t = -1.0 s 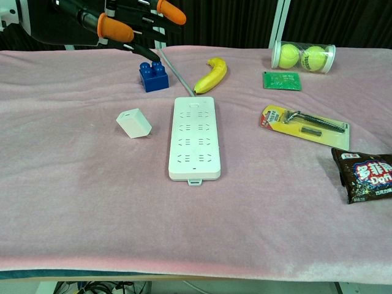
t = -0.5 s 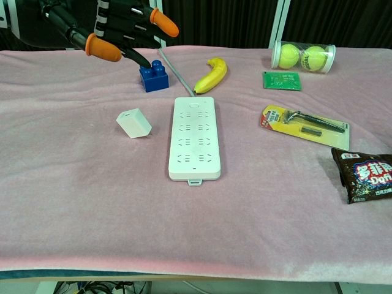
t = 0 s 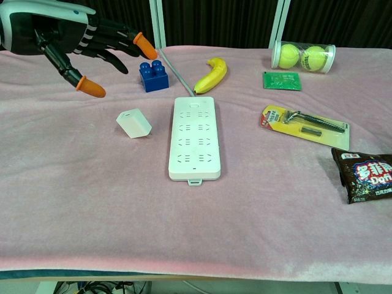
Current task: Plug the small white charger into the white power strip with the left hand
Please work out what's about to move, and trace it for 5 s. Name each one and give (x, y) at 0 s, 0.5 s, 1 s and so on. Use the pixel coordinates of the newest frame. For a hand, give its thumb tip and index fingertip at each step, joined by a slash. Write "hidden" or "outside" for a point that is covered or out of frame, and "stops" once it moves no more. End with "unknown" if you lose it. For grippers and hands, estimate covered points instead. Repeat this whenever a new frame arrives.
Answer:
small white charger: (134, 123) (134, 123) (134, 123) (134, 123) (134, 123) (134, 123) (134, 122) (137, 115) (153, 92) (176, 76) (181, 85)
five-fingered robot hand: (105, 94)/(156, 58) (86, 121)/(123, 85) (103, 125)/(127, 97) (119, 123)/(137, 102) (126, 126)/(140, 109) (127, 129)/(140, 113) (130, 126)/(140, 112) (134, 119)/(141, 105) (149, 94)/(158, 81) (175, 77)/(183, 63) (180, 86)/(189, 73)

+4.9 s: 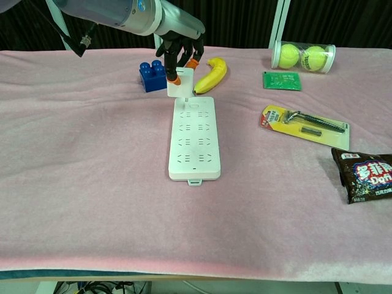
small white charger: (180, 83) (184, 92) (184, 94) (183, 96) (184, 100) (184, 103) stops
five-fingered robot hand: (179, 85)/(188, 72) (184, 94)/(192, 80) (183, 96)/(191, 83) (182, 98)/(190, 85) (183, 102)/(192, 89) (184, 106)/(192, 92) (185, 110)/(194, 96) (185, 113)/(197, 101) (184, 116)/(197, 104) (178, 110)/(198, 94) (171, 100)/(199, 75)

